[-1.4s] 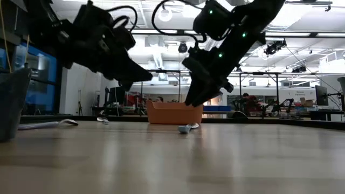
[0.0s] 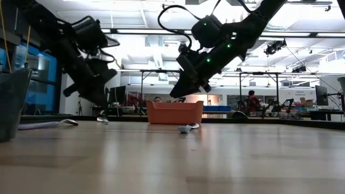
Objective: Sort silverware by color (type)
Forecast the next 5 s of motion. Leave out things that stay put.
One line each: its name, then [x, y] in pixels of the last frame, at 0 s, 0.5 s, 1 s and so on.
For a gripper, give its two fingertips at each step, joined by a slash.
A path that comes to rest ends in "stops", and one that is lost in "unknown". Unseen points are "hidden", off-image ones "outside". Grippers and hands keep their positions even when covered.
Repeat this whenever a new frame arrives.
spoon with white handle: [103, 120] [106, 120] [108, 121] [107, 117] [112, 91] [142, 73] [165, 88] [169, 103] hidden hidden hidden
robot's left gripper: [108, 106]/[108, 106] [105, 117]/[113, 116] [102, 125]/[108, 125] [98, 122]/[98, 122] [110, 92]/[110, 92] [145, 69]/[145, 69] [165, 88]/[165, 88] [170, 104]/[170, 104] [167, 103]/[169, 103] [183, 87]/[184, 87] [186, 97]/[191, 96]
robot's right gripper: [171, 96]/[174, 97] [168, 93]/[170, 94] [167, 92]/[169, 93] [168, 93]/[170, 94] [172, 91]/[174, 91] [180, 89]/[180, 89] [203, 72]/[203, 72] [211, 68]/[211, 68] [211, 68]/[211, 68] [212, 69]/[212, 69] [215, 65]/[215, 65]

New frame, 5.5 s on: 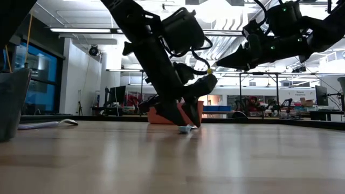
spoon with light blue handle: [188, 128] [182, 128] [162, 122] [124, 65] hidden hidden hidden hidden [2, 127] stops
robot's left gripper: [185, 129]/[196, 128] [181, 135]/[185, 135] [174, 126]/[175, 126] [149, 75]/[150, 75] [46, 34]/[46, 34] outside outside outside outside [82, 55]/[82, 55] [62, 105]/[66, 105]
robot's right gripper: [216, 64]/[216, 64] [216, 65]/[216, 65] [216, 64]/[216, 64] [216, 63]/[216, 63] [216, 62]/[216, 62] [215, 61]/[215, 61] [215, 61]/[215, 61] [215, 61]/[215, 61] [215, 63]/[215, 63] [215, 64]/[215, 64] [217, 71]/[217, 71]

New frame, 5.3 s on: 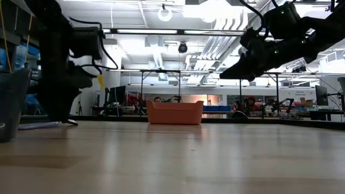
spoon with purple handle: [47, 124] [49, 124] [87, 101] [125, 77] [142, 64] [143, 60] [172, 51] [220, 38] [291, 15] hidden hidden
robot's left gripper: [56, 122]/[63, 122] [62, 126]/[65, 126] [119, 102]/[119, 102] [144, 65]/[144, 65] [150, 53]/[150, 53] [151, 48]/[151, 48] [151, 47]/[151, 46] [151, 63]/[151, 60] [153, 59]/[153, 57] [156, 55]/[157, 53] [159, 51]/[159, 49]
robot's right gripper: [220, 77]/[220, 77] [219, 76]/[219, 76] [221, 80]/[221, 80] [207, 61]/[207, 64] [152, 57]/[156, 68] [128, 54]/[132, 61] [135, 62]/[135, 63] [182, 62]/[183, 62] [323, 26]/[323, 27] outside outside

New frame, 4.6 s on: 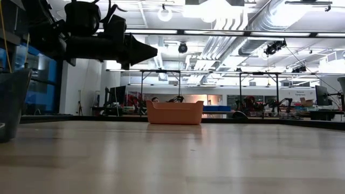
robot's left gripper: [157, 53]/[158, 51] [159, 51]/[159, 49] [158, 49]/[158, 48] [153, 44]/[153, 44] [149, 42]/[149, 42] [147, 43]/[147, 43] [148, 45]/[148, 45] [141, 49]/[141, 49] [119, 51]/[119, 51] [112, 48]/[112, 48] [107, 47]/[107, 47]
robot's right gripper: outside outside outside [252, 27]/[252, 27] [225, 42]/[225, 42] [242, 42]/[242, 42] [255, 47]/[255, 47] [255, 49]/[255, 49] [252, 55]/[252, 55] [253, 56]/[253, 56] [262, 48]/[262, 48]

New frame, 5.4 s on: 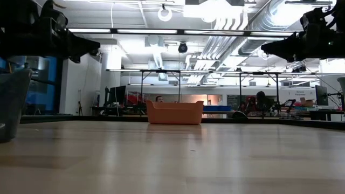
robot's left gripper: [101, 45]/[101, 45] [94, 48]/[94, 48] [96, 55]/[96, 55] stops
robot's right gripper: [261, 49]/[261, 49] [261, 51]/[261, 51] [261, 61]/[261, 61] stops

